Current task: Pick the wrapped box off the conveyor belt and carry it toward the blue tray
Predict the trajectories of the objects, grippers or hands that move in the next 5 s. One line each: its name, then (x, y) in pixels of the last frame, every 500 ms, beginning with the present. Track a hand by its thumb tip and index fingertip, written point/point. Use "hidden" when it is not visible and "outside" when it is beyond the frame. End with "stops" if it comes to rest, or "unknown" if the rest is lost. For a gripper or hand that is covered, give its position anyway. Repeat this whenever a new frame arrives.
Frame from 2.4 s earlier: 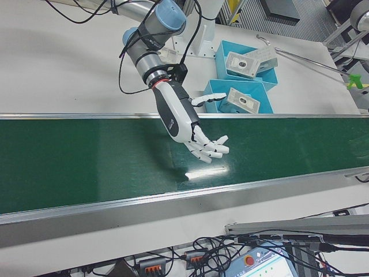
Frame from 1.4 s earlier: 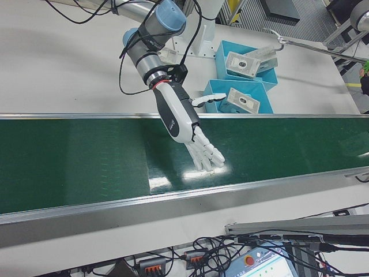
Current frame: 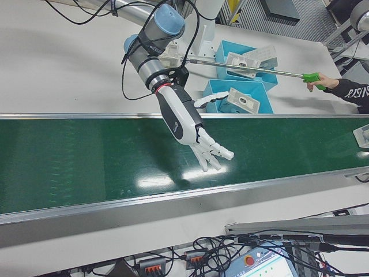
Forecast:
wrapped white box: (368, 134) (368, 134) (366, 133) (362, 133) (358, 133) (352, 133) (346, 133) (341, 133) (336, 133) (330, 133) (323, 134)
white box with holes: (168, 57) (222, 44) (252, 39) (247, 45) (243, 50) stops
white box with holes: (240, 104) (240, 104) (240, 104) (240, 104) (240, 104) (238, 104) (264, 71) (269, 64) (266, 66) stops
metal reacher tool with green handle: (248, 69) (291, 57) (321, 52) (331, 61) (335, 72) (315, 98) (335, 71) (332, 63) (321, 62) (313, 61) (309, 62)
white five-fingered robot hand: (228, 93)/(233, 155) (226, 97)/(231, 156) (224, 99)/(229, 158) (223, 101)/(227, 160) (222, 102)/(226, 162) (222, 100)/(226, 163) (223, 96)/(229, 160) (224, 95)/(229, 160) (224, 96)/(229, 160) (224, 99)/(229, 160) (224, 106)/(229, 160)
human hand: (311, 83)/(310, 91) (342, 76)/(340, 83) (362, 72)/(357, 78) outside outside outside outside outside outside (362, 79)/(356, 84) outside

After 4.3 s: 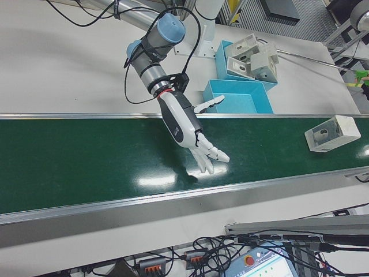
wrapped white box: (333, 133) (326, 134) (319, 134) (311, 134) (303, 135) (295, 135) (288, 135) (280, 136) (272, 136) (264, 136) (256, 136)
white five-fingered robot hand: (224, 97)/(229, 160) (224, 104)/(229, 160) (225, 110)/(229, 160) (224, 101)/(229, 160) (224, 98)/(230, 159) (225, 104)/(231, 156) (226, 110)/(231, 156) (226, 116)/(231, 156) (226, 109)/(230, 159) (225, 99)/(230, 162) (230, 99)/(237, 163)

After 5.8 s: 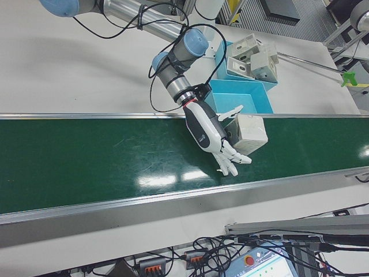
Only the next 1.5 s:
wrapped white box: (244, 135) (261, 105) (271, 80) (270, 65)
white five-fingered robot hand: (243, 106)/(251, 162) (252, 87)/(264, 128) (258, 68)/(272, 99) (258, 54)/(272, 81)

